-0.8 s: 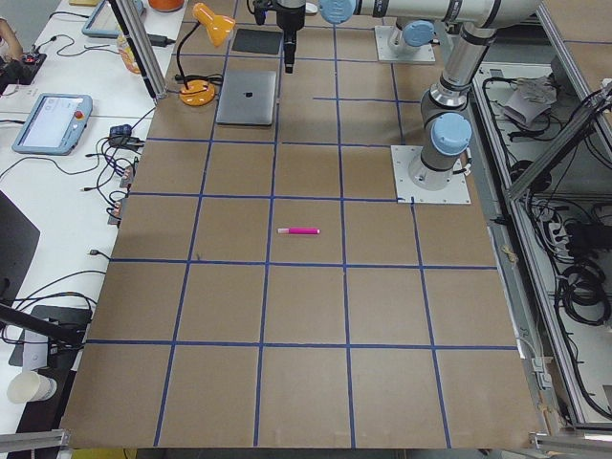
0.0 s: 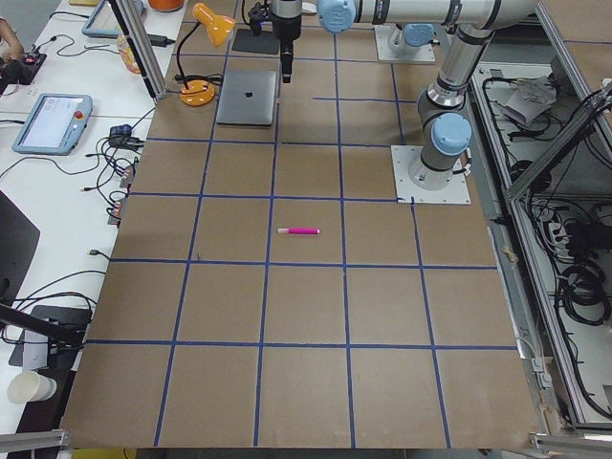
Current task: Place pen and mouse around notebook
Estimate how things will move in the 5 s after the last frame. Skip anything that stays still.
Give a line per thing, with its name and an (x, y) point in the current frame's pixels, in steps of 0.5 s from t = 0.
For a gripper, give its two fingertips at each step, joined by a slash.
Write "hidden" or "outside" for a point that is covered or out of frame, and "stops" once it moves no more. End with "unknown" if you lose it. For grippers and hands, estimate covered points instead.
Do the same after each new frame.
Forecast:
pink pen: (298, 230) (298, 230) (298, 230) (298, 230) (298, 230) (297, 228) (296, 228) (295, 228) (293, 228) (293, 223) (292, 183)
robot's left gripper: (287, 83)/(287, 65) (291, 137)/(290, 116) (296, 194)/(297, 172) (301, 232)/(303, 209) (303, 239)/(303, 222) (302, 233)/(302, 231) (299, 229)/(299, 227) (299, 232)/(299, 224) (298, 233)/(299, 224) (296, 229)/(297, 223) (287, 195)/(286, 189)
robot's right gripper: outside outside outside outside outside (301, 8)/outside (302, 12)/(308, 2) stops

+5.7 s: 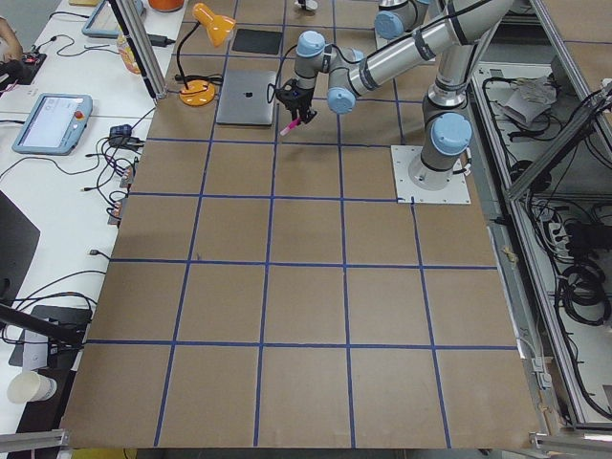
pink pen: (292, 125) (293, 112) (295, 99) (296, 89) (293, 91) stops
white computer mouse: (306, 4) (293, 6) (279, 7) (268, 11) (261, 21) (254, 30) (251, 35) stops
robot's left gripper: (300, 123)/(296, 120) (308, 92)/(303, 90) (304, 87)/(299, 86) (301, 88)/(295, 87) (300, 90)/(289, 88) (295, 89)/(274, 81) (297, 82)/(281, 68) (295, 67)/(296, 47) (295, 67)/(300, 49) stops
robot's right gripper: (305, 10)/(309, 3) (293, 3)/outside (279, 8)/(281, 0) (266, 20)/(268, 12) (259, 35)/(261, 28) (255, 41)/(257, 34) (253, 44)/(255, 36) (251, 39)/(254, 27) (270, 13)/(271, 0) outside outside

